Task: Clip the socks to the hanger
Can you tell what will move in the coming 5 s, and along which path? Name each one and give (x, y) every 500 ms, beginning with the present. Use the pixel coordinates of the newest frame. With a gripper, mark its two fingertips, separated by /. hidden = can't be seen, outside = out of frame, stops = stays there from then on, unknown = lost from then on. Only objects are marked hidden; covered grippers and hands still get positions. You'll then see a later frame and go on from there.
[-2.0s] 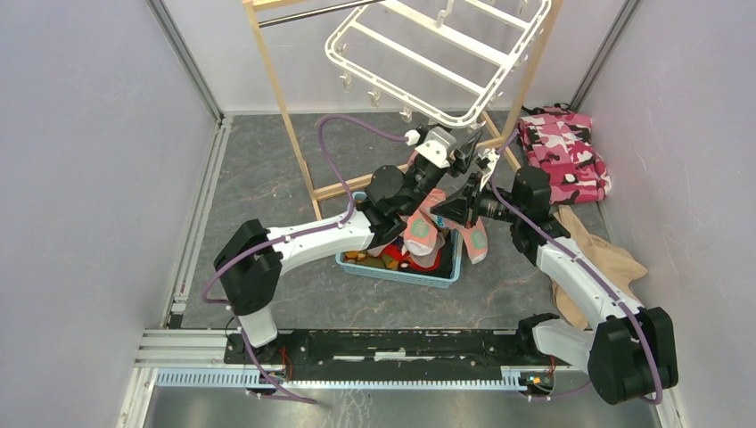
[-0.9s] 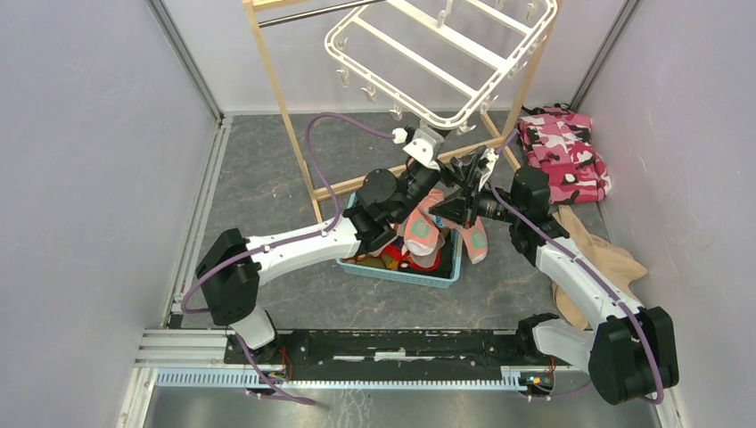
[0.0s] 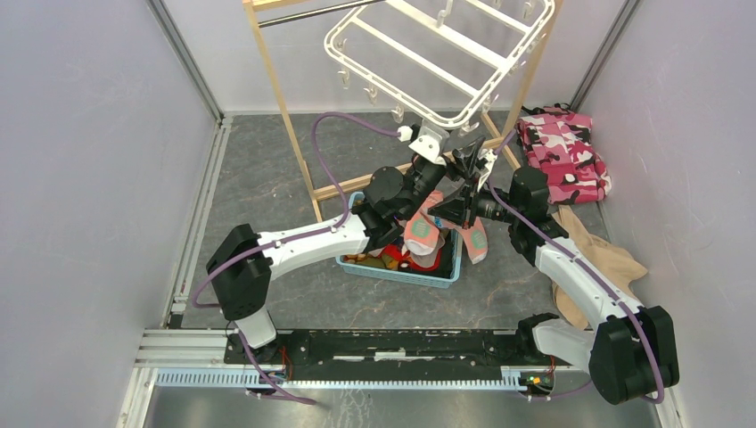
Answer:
robot's left gripper: (459, 121)/(484, 136) (465, 116)/(489, 130) (465, 112)/(492, 127) (442, 142)/(473, 165) (445, 172)/(466, 207) (432, 154)/(454, 182) (441, 137)/(465, 163) (456, 122)/(482, 147) (463, 114)/(490, 139) (462, 118)/(487, 142) (452, 135)/(475, 162)
robot's right gripper: (429, 209)/(429, 209) (429, 210)/(429, 210) (429, 210)/(429, 210) (429, 211)/(429, 211) (429, 211)/(429, 211) (428, 212)/(428, 212) (427, 213)/(427, 213) (426, 212)/(426, 212) (426, 210)/(426, 210) (431, 215)/(431, 215) (453, 214)/(453, 214)

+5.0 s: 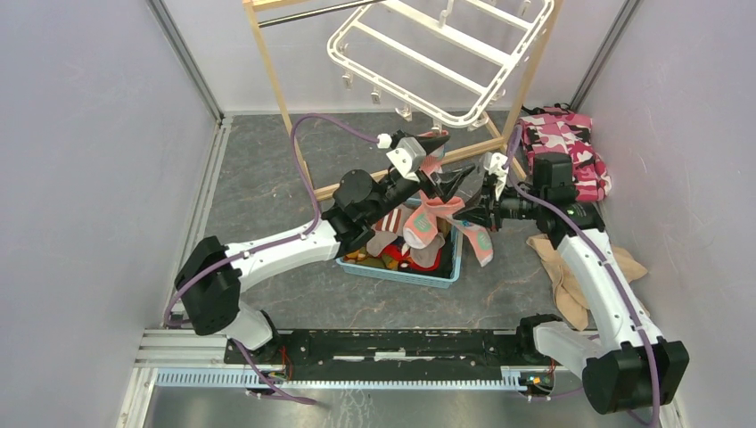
pink sock with green patches: (468, 227) (483, 225) (494, 198) (502, 144) (494, 132) (488, 130) (483, 132) (479, 132) stops
robot's left gripper: (451, 137)/(474, 164) (452, 145)/(473, 173) (453, 144)/(479, 169) (464, 129)/(494, 153) (467, 125)/(497, 150) (473, 132)/(502, 158) (468, 118)/(499, 141) (466, 118)/(496, 139) stops
robot's right gripper: (454, 214)/(454, 214) (477, 192)/(477, 192) (502, 159)/(502, 159) (523, 111)/(523, 111) (514, 100)/(514, 100) (509, 100)/(509, 100) (504, 103)/(504, 103) (494, 107)/(494, 107) stops

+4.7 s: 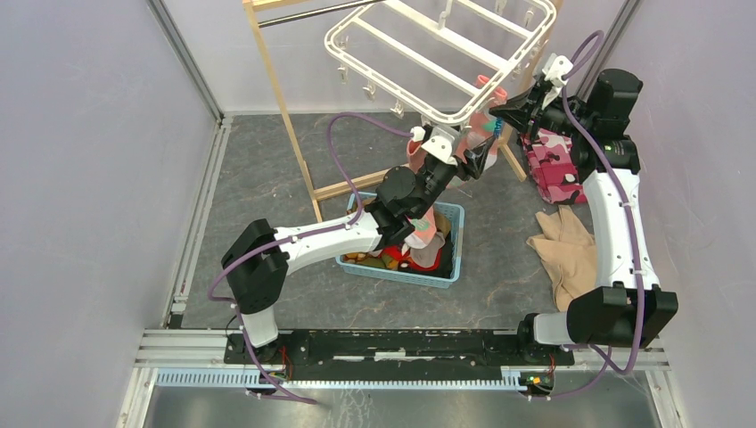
pink sock with green patches: (476, 132) (475, 135) (475, 136) (475, 137) (475, 137) (475, 138) (475, 139) (475, 141) (481, 151) (481, 166) (476, 168)
robot's left gripper: (469, 121)/(494, 136) (465, 119)/(490, 135) (466, 118)/(489, 133) (466, 116)/(487, 130) (465, 116)/(487, 129) (461, 113)/(485, 126) (465, 113)/(482, 122) (469, 115)/(478, 120) (470, 115)/(478, 119) (467, 111)/(475, 114) (465, 108)/(473, 111)
robot's right gripper: (492, 108)/(492, 108) (490, 108)/(490, 108) (489, 108)/(489, 108) (489, 108)/(489, 108) (489, 108)/(489, 108) (489, 109)/(489, 109) (489, 109)/(489, 109) (489, 111)/(489, 111) (495, 120)/(495, 120) (489, 158)/(489, 158) (478, 168)/(478, 168)

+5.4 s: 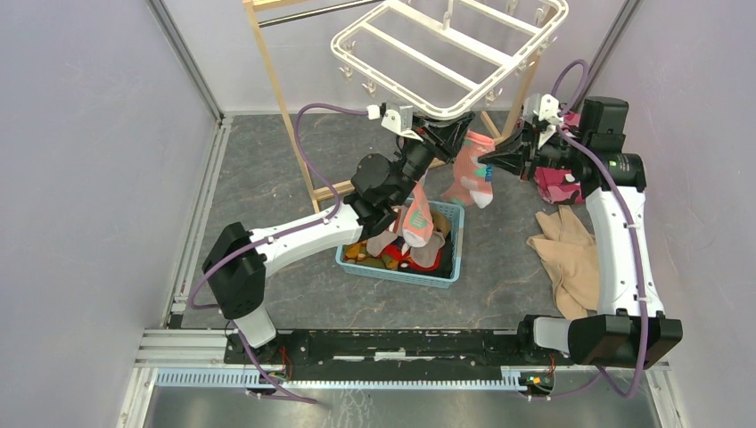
robot's right gripper: (480, 156)/(480, 156) (481, 151)/(481, 151) (481, 143)/(481, 143) (482, 151)/(482, 151) (484, 159)/(484, 159) (486, 150)/(486, 150) (485, 149)/(485, 149) (480, 151)/(480, 151) (472, 146)/(472, 146) (471, 149)/(471, 149) (472, 141)/(472, 141)

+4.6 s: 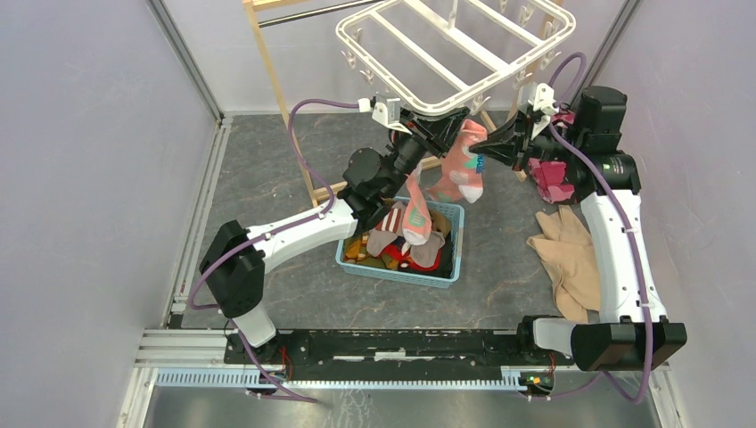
pink sock with green patches: (459, 163) (460, 164) (461, 164) (462, 163) (462, 163) (463, 164) (460, 166) (447, 170) (453, 171) (454, 170) (435, 162)
robot's left gripper: (460, 105)/(467, 107) (460, 104)/(466, 107) (459, 104)/(466, 106) (459, 103)/(465, 106) (456, 102)/(469, 107) (445, 107)/(468, 113) (434, 124)/(456, 127) (429, 140)/(449, 145) (379, 175)/(404, 187) (378, 198)/(405, 211) (370, 191)/(398, 204)
robot's right gripper: (472, 145)/(472, 145) (472, 143)/(472, 143) (472, 149)/(472, 149) (474, 145)/(474, 145) (474, 145)/(474, 145) (474, 147)/(474, 147) (472, 154)/(473, 152) (468, 174)/(473, 157) (466, 202)/(476, 181) (454, 198)/(463, 178) (437, 159)/(437, 159)

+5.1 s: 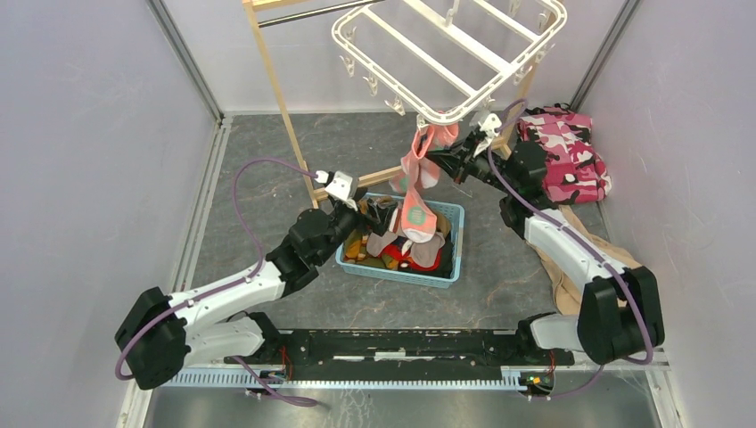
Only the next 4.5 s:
pink sock with green patches: (428, 160) (433, 162) (439, 164) (441, 169) (452, 167) (457, 166) (456, 166) (455, 166) (452, 167) (448, 168)
robot's left gripper: (368, 188)/(396, 201) (378, 187)/(403, 201) (370, 186)/(398, 203) (359, 206)/(386, 220) (361, 214)/(384, 223) (354, 222)/(364, 224) (323, 217)/(343, 216) (325, 219)/(349, 219) (337, 214)/(363, 223) (378, 215)/(396, 245)
robot's right gripper: (427, 152)/(427, 152) (419, 177)/(431, 162) (453, 199)/(469, 176) (449, 250)/(450, 219) (426, 257)/(423, 243) (392, 232)/(392, 224) (391, 233)/(392, 227) (390, 227)/(390, 227) (407, 220)/(407, 220) (423, 208)/(423, 208)

